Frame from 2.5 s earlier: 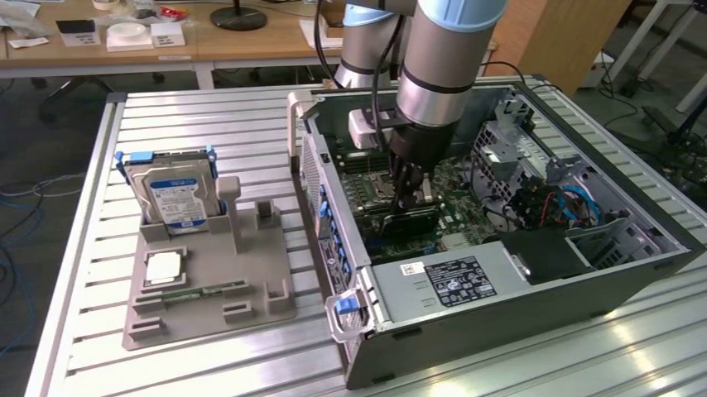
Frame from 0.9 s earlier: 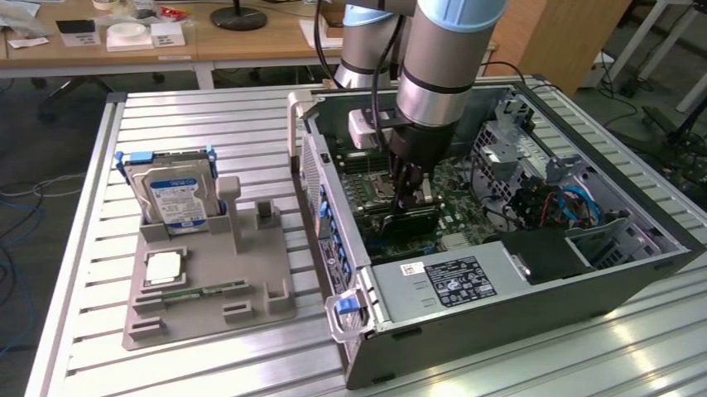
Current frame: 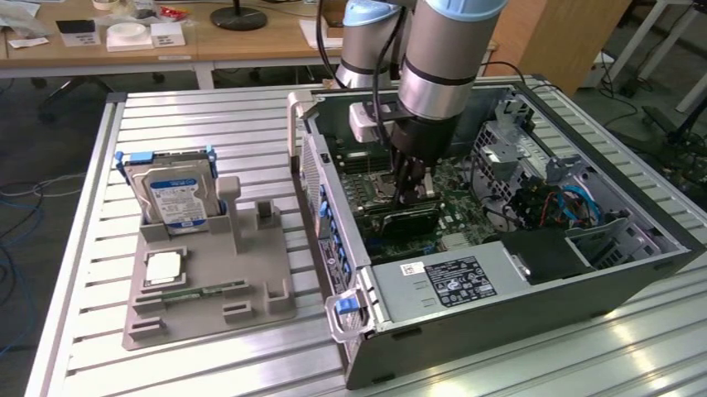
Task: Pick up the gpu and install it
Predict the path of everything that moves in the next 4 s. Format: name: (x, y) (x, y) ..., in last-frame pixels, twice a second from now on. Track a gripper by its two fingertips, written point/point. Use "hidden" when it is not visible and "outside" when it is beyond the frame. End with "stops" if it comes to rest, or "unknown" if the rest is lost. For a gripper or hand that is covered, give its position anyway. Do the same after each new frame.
gripper: (399, 207)/(399, 207) (401, 202)/(401, 202) (403, 195)/(403, 195) (405, 188)/(405, 189) (407, 182)/(407, 182) (408, 176)/(409, 177) stops

